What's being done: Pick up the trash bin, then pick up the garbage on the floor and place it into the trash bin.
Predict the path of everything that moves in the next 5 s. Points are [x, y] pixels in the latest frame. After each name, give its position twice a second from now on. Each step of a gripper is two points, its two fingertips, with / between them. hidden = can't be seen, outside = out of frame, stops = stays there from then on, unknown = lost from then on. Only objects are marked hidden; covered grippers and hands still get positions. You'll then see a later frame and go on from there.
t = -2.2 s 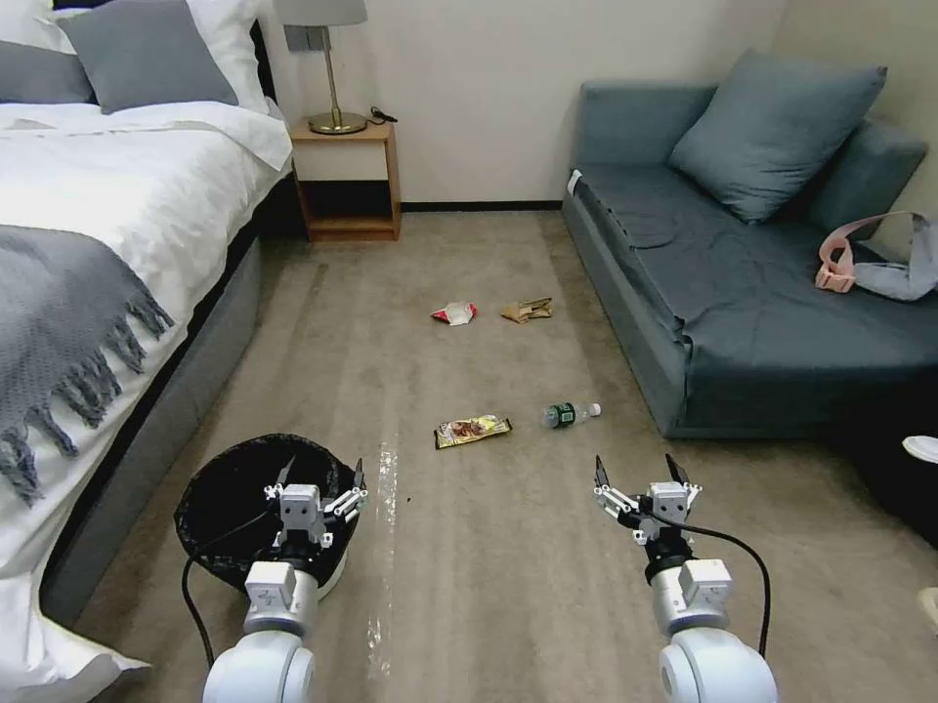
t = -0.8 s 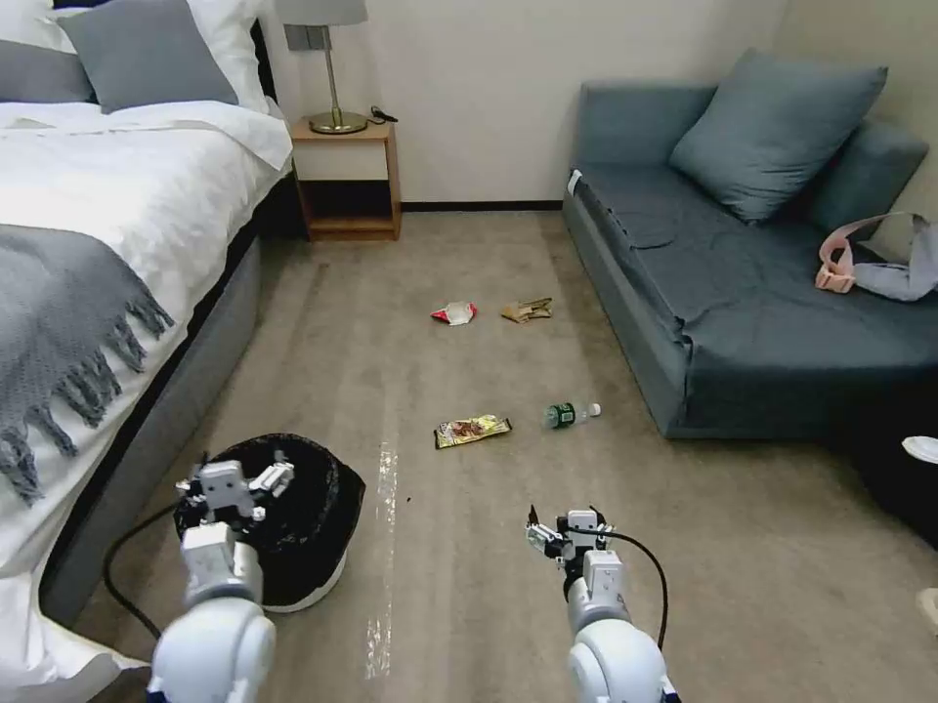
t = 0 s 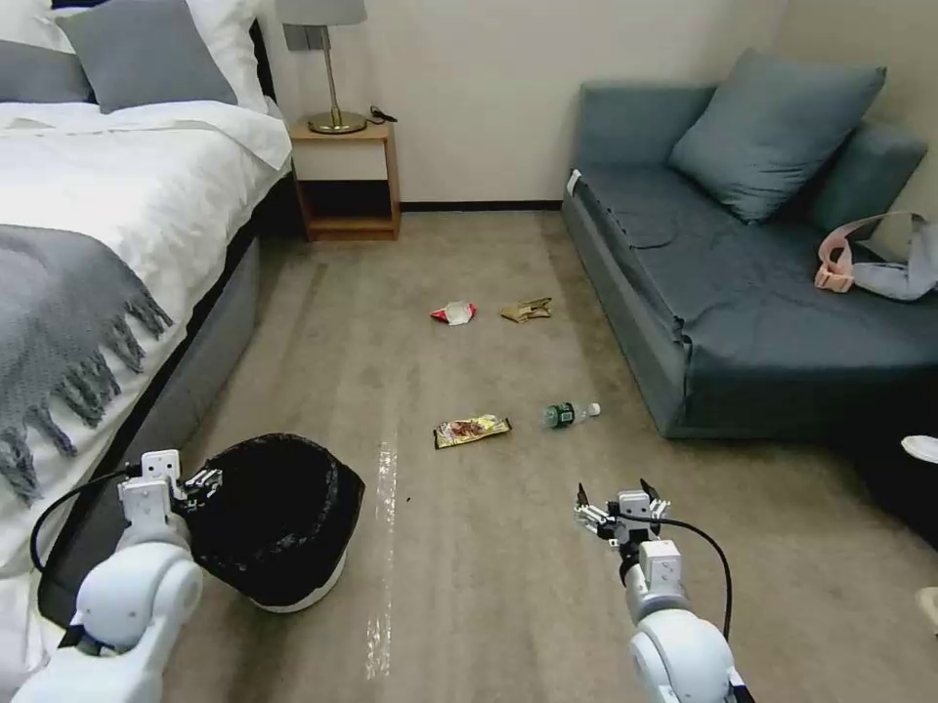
trash bin with black liner: [271, 521] [271, 521] [271, 521] [274, 521] [281, 521] [280, 508] [261, 475] [258, 475] [253, 472] [249, 467] [242, 463]
yellow snack wrapper: [472, 431] [472, 431] [472, 431] [474, 431] [475, 431] [472, 431] [472, 431] [472, 435] [472, 446] [472, 471] [471, 505]
plastic bottle with green label: [570, 414] [570, 414] [570, 414] [572, 415] [573, 415] [570, 414] [570, 414] [572, 418] [574, 429] [578, 451] [585, 483]
red and white wrapper: [456, 313] [456, 313] [456, 313] [458, 314] [458, 314] [456, 313] [456, 313] [456, 315] [455, 321] [453, 335] [452, 354]
crumpled brown paper: [528, 311] [528, 311] [528, 311] [529, 311] [530, 311] [528, 311] [528, 311] [529, 312] [529, 318] [530, 331] [532, 349]
robot's left gripper: [147, 474]/[208, 466] [178, 494]/[236, 486] [171, 502]/[229, 495] [188, 506]/[221, 503] [194, 522]/[219, 519] [197, 480]/[201, 480] [186, 439]/[190, 439] [181, 441]/[185, 440] [178, 437]/[182, 437] [178, 435]/[183, 435] [165, 431]/[170, 431]
robot's right gripper: [643, 484]/[582, 488] [622, 477]/[563, 485] [607, 472]/[550, 482] [598, 476]/[542, 487] [594, 490]/[538, 499] [591, 480]/[535, 487] [586, 467]/[530, 472] [587, 476]/[530, 481] [589, 475]/[533, 481] [586, 477]/[530, 484] [580, 481]/[524, 489]

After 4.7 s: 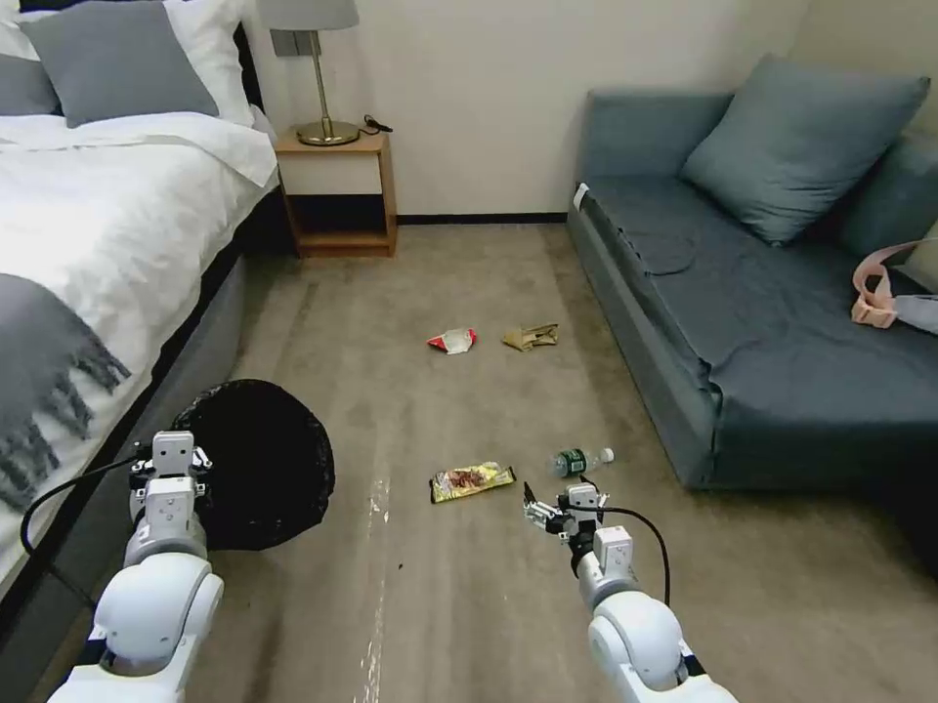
yellow snack wrapper: [472, 482] [471, 520] [472, 581] [472, 619] [472, 619] [472, 619] [472, 619] [472, 620] [472, 622] [472, 622] [467, 605]
plastic bottle with green label: [580, 461] [588, 498] [601, 555] [607, 589] [607, 589] [607, 589] hidden hidden hidden hidden [607, 589]
red and white wrapper: [453, 341] [451, 362] [451, 391] [451, 409] stops
crumpled brown paper: [531, 337] [533, 357] [539, 387] [542, 404] stops
robot's left gripper: [176, 432]/[180, 432] [164, 432]/[168, 432] [170, 427]/[174, 427] [164, 431]/[168, 431] [163, 442]/[168, 441] [175, 447]/[179, 447] [180, 456]/[184, 455] [174, 452]/[178, 452] stops
robot's right gripper: [583, 480]/[528, 486] [570, 482]/[515, 494] [566, 481]/[512, 496] [572, 471]/[524, 497] [510, 467]/[479, 507] [470, 544]/[458, 598] [461, 574]/[452, 630] [459, 581]/[450, 637] [458, 601]/[452, 642] [455, 614]/[453, 626] [454, 598]/[454, 598]

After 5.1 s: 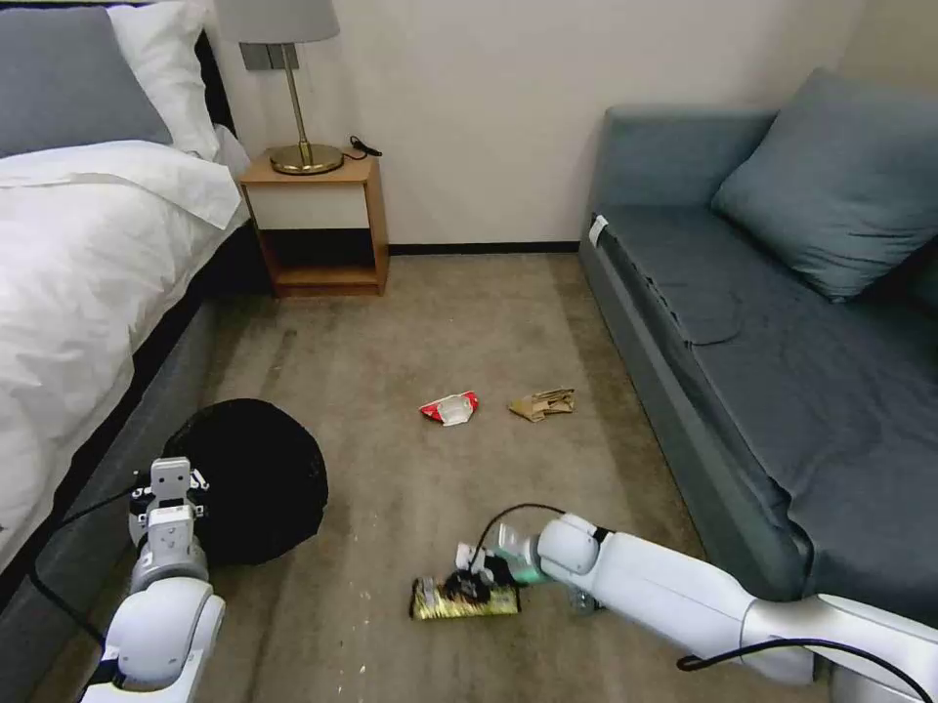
trash bin with black liner: [243, 482] [264, 480] [296, 461] [297, 460] [292, 466] [276, 477] [248, 508] [240, 486] [233, 463] [229, 448] [230, 448]
yellow snack wrapper: [465, 598] [385, 439] [311, 398] [312, 444] [298, 499] [290, 510] [264, 538] [257, 515] [250, 492] [247, 478] [247, 477]
robot's left gripper: [172, 455]/[176, 454] [196, 451]/[200, 451] [233, 426]/[237, 426] [233, 427]/[237, 427] [227, 435]/[231, 435] [207, 454]/[211, 453] [195, 483]/[198, 483] [176, 458]/[179, 458] [168, 425]/[171, 425] [165, 416]/[168, 416] [169, 416]/[172, 416]
robot's right gripper: [450, 588]/[449, 588] [375, 423]/[375, 423] [310, 378]/[310, 379] [318, 427]/[317, 428] [335, 431]/[314, 452] [531, 457]/[500, 493] [564, 516]/[533, 551] [592, 540]/[558, 573] [585, 561]/[553, 598] [595, 569]/[564, 609] [612, 577]/[584, 621]

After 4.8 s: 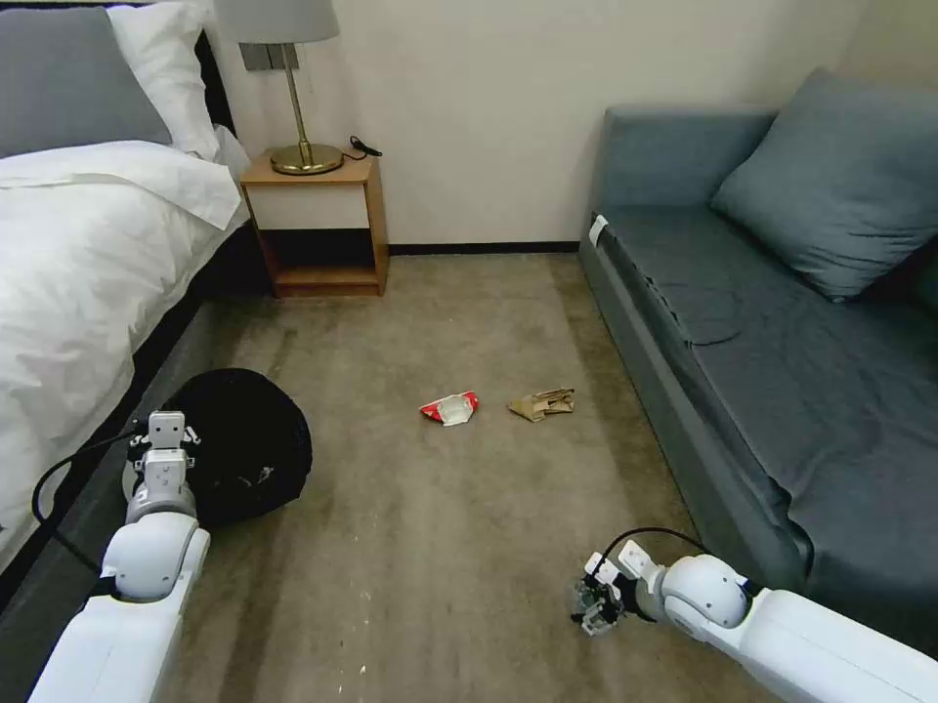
trash bin with black liner: [230, 447] [230, 450] [229, 453] [234, 455] [255, 454] [285, 443] [298, 435] [293, 434] [281, 436] [269, 439] [268, 439]
yellow snack wrapper: [248, 476] [247, 479] [247, 482] [252, 484] [271, 485] [299, 477] [309, 470] [304, 468] [293, 470] [282, 471] [282, 471]
plastic bottle with green label: [608, 595] [609, 601] [609, 607] [603, 587] [554, 503] [380, 398] [311, 387] [307, 411] [298, 440] [289, 469] [289, 474]
robot's left gripper: [167, 413]/[171, 413] [171, 420]/[174, 420] [168, 420]/[172, 420] [167, 422]/[170, 422] [188, 422]/[192, 422] [229, 408]/[232, 408] [237, 398]/[240, 398] [239, 394]/[242, 394] [234, 409]/[237, 409] [197, 413]/[200, 412] [198, 415]/[202, 415]
robot's right gripper: [605, 576]/[576, 619] [619, 574]/[592, 617] [598, 585]/[579, 618] [591, 596]/[585, 608] [556, 509]/[551, 516] [343, 365]/[336, 372] [295, 373]/[288, 379] [316, 382]/[294, 401] [344, 391]/[301, 425] [485, 382]/[443, 404] [533, 409]/[492, 428]

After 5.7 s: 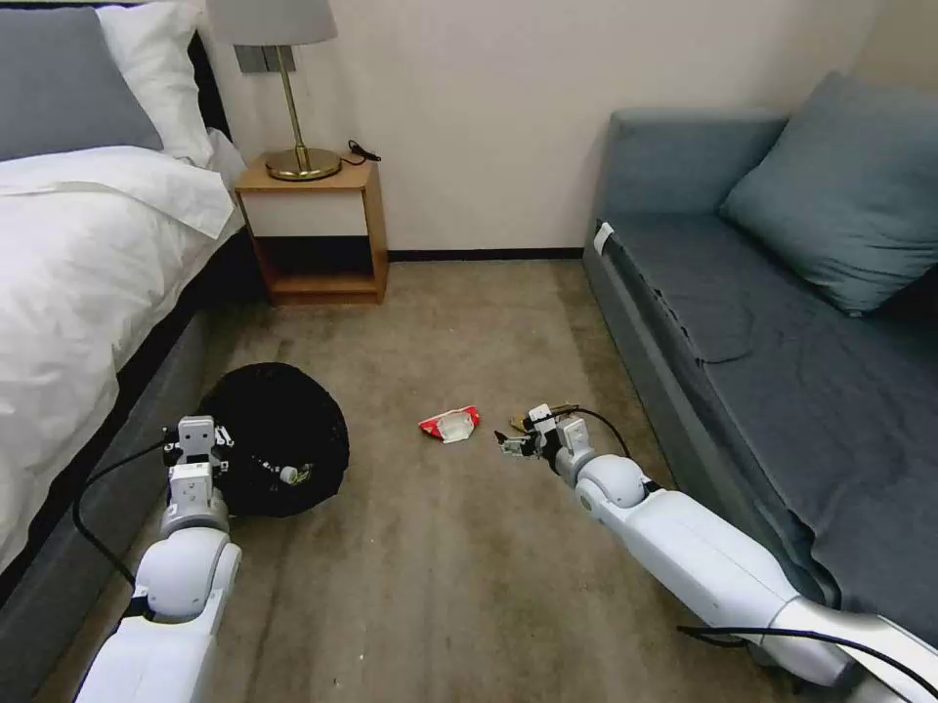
trash bin with black liner: [271, 439] [269, 442] [269, 447] [271, 450] [271, 450] [268, 447] [266, 450] [245, 452] [245, 456] [249, 458] [252, 460]
yellow snack wrapper: [284, 470] [282, 473] [282, 478] [284, 480] [284, 480] [281, 477] [280, 481] [260, 482] [261, 485] [265, 487] [269, 489]
plastic bottle with green label: [293, 473] [291, 476] [291, 481] [293, 483] [293, 483] [290, 480] [288, 482] [268, 483] [270, 488] stops
red and white wrapper: [451, 425] [450, 443] [450, 463] [451, 489] [451, 520] [450, 548] [449, 554] [450, 554] [450, 554] [450, 550] [440, 523]
crumpled brown paper: [545, 420] [548, 438] [552, 458] [558, 485] [564, 516] [569, 543] stops
robot's left gripper: [204, 412]/[207, 411] [203, 414]/[207, 414] [200, 416]/[204, 416] [204, 421]/[208, 420] [204, 422]/[208, 421] [202, 419]/[205, 419] [197, 424]/[201, 423] [174, 423]/[177, 423] [175, 428]/[179, 427] [182, 430]/[186, 429] [183, 433]/[187, 433]
robot's right gripper: [537, 414]/[497, 433] [532, 417]/[492, 437] [529, 424]/[490, 446] [524, 426]/[485, 449] [523, 427]/[484, 450] [511, 438]/[477, 470] [404, 471]/[391, 518] [420, 513]/[413, 561] [443, 528]/[439, 574] [447, 543]/[446, 562] [430, 537]/[430, 537]

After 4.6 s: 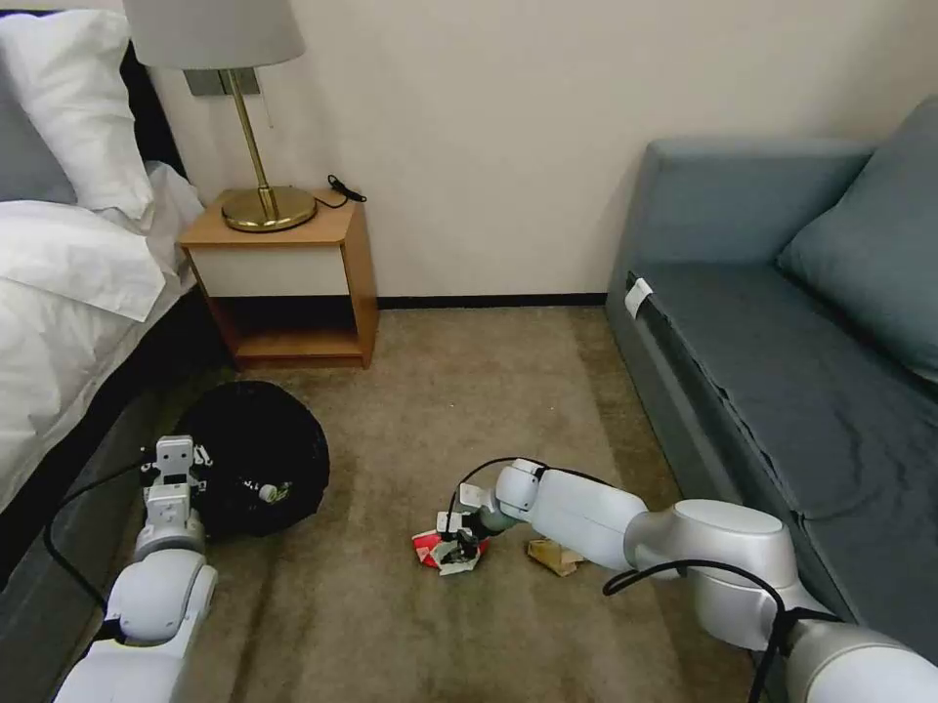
trash bin with black liner: [249, 458] [253, 460] [258, 460] [263, 461] [287, 460] stops
yellow snack wrapper: [265, 488] [269, 489] [274, 490] [279, 490] [301, 488] stops
plastic bottle with green label: [273, 491] [277, 492] [281, 493] [285, 493] [310, 490] hidden hidden hidden hidden hidden hidden
red and white wrapper: [450, 549] [433, 511] [384, 469] [325, 439] [335, 451] [324, 470] [306, 477] [299, 480] stops
robot's left gripper: [182, 430]/[186, 430] [185, 433]/[189, 433] [184, 435]/[188, 435] [190, 435]/[194, 435] [223, 434]/[227, 434] [234, 432]/[237, 432] [215, 434]/[218, 434] [222, 434]/[225, 434] [224, 433]/[227, 433] stops
robot's right gripper: [447, 546]/[446, 561] [423, 526]/[423, 526] [349, 412]/[349, 412] [283, 430]/[283, 430] [310, 426]/[300, 441] [285, 417]/[267, 444] [392, 415]/[368, 458] [495, 489]/[475, 531] [528, 522]/[509, 565] [557, 531]/[539, 572] [578, 539]/[560, 579]

